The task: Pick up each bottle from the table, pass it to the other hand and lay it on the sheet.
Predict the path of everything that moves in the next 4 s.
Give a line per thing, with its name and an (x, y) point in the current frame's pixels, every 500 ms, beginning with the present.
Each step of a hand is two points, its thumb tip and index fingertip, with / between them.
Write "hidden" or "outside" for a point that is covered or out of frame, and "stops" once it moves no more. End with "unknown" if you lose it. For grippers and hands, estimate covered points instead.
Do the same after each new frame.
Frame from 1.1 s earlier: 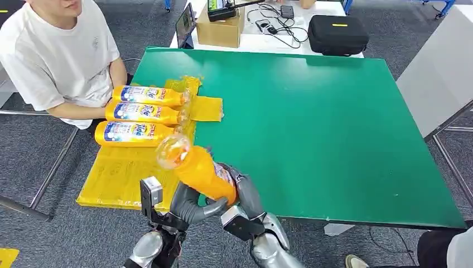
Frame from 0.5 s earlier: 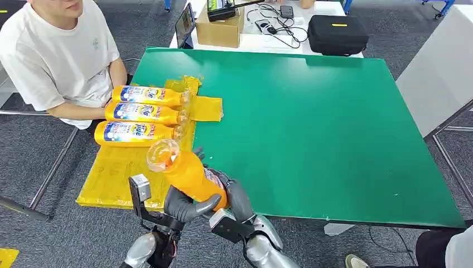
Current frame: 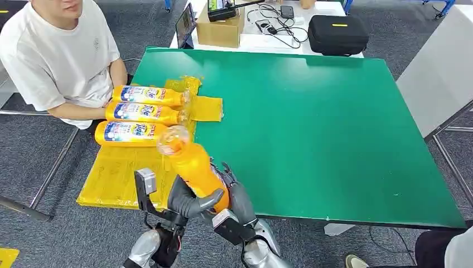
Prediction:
orange detergent bottle: (196, 170) (177, 146) (168, 151) (153, 160) stops
left robot hand: (222, 191)/(207, 158) (190, 161)/(170, 133) (179, 168)/(167, 137) (164, 175)/(161, 142) (166, 171)/(165, 139) (172, 167)/(169, 132) (175, 160)/(168, 123) (175, 158)/(156, 119) (186, 187)/(161, 160)
right robot hand: (208, 212)/(214, 166) (222, 201)/(227, 160) (225, 200)/(226, 160) (227, 198)/(226, 158) (228, 197)/(226, 158) (227, 199)/(226, 161) (228, 200)/(228, 164) (239, 206)/(248, 165) (268, 216)/(302, 166)

